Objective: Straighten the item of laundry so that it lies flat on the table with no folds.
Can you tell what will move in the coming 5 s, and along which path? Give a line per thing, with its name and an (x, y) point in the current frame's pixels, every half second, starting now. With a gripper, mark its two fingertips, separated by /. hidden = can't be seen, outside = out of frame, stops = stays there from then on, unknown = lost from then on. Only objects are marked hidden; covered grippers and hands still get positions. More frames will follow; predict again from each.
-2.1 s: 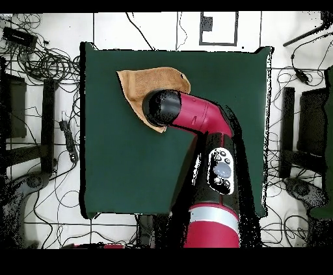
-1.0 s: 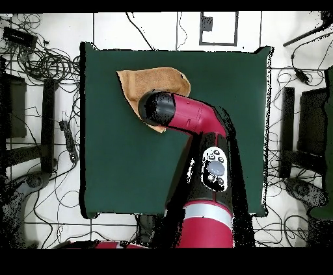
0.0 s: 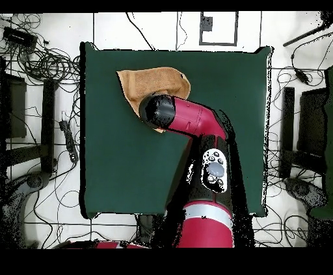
gripper: (164, 101)/(173, 106) (164, 106)/(173, 110) (163, 117)/(172, 121) (163, 118)/(172, 122) (163, 118)/(172, 122) (162, 113)/(171, 117) (161, 111)/(171, 116) (163, 113)/(172, 118) (161, 119)/(170, 124) (161, 124)/(169, 129) (160, 122)/(168, 128)

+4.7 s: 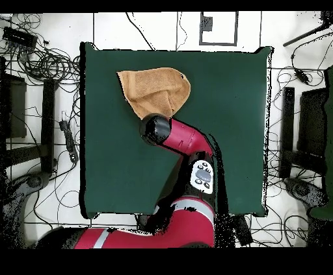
gripper: (161, 123)/(169, 129) (159, 121)/(167, 127) (153, 120)/(162, 126) (154, 118)/(162, 124) (154, 118)/(162, 124) (154, 118)/(162, 124) (155, 118)/(163, 124) (162, 119)/(170, 125) (165, 120)/(174, 126) (167, 120)/(175, 125) (167, 119)/(169, 120)

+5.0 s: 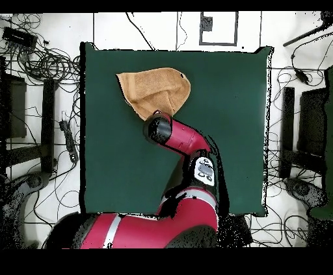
orange towel: (155, 94) (155, 94) (155, 94) (155, 94) (155, 95) (154, 96) (153, 98) (151, 102) stops
gripper: (167, 119)/(169, 120) (168, 119)/(168, 119) (168, 120)/(168, 120) (167, 120)/(167, 120) (166, 121)/(166, 121) (159, 124)/(159, 124) (155, 126)/(155, 126) (146, 130)/(146, 130) (147, 130)/(147, 130) (149, 130)/(149, 130) (148, 128)/(155, 134)

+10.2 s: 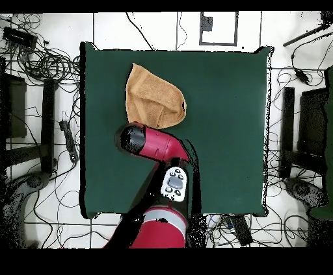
gripper: (144, 130)/(152, 136) (144, 129)/(152, 136) (149, 127)/(157, 133) (167, 119)/(174, 126) (175, 113)/(183, 119) (175, 106)/(183, 113) (175, 104)/(182, 111) (172, 108)/(179, 114) (167, 108)/(175, 114) (167, 105)/(175, 111) (170, 109)/(178, 115)

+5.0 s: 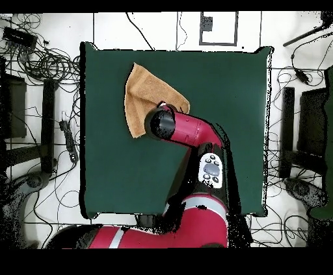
orange towel: (152, 103) (152, 103) (152, 103) (152, 103) (152, 103) (152, 103) (153, 103) (153, 103) (154, 104) (166, 111) (176, 116)
gripper: (170, 108)/(179, 114) (168, 114)/(176, 120) (161, 123)/(169, 129) (161, 125)/(169, 131) (164, 126)/(172, 132) (164, 126)/(172, 132) (168, 125)/(168, 125) (168, 125)/(168, 125) (169, 125)/(169, 125) (189, 126)/(189, 126) (203, 132)/(203, 132)

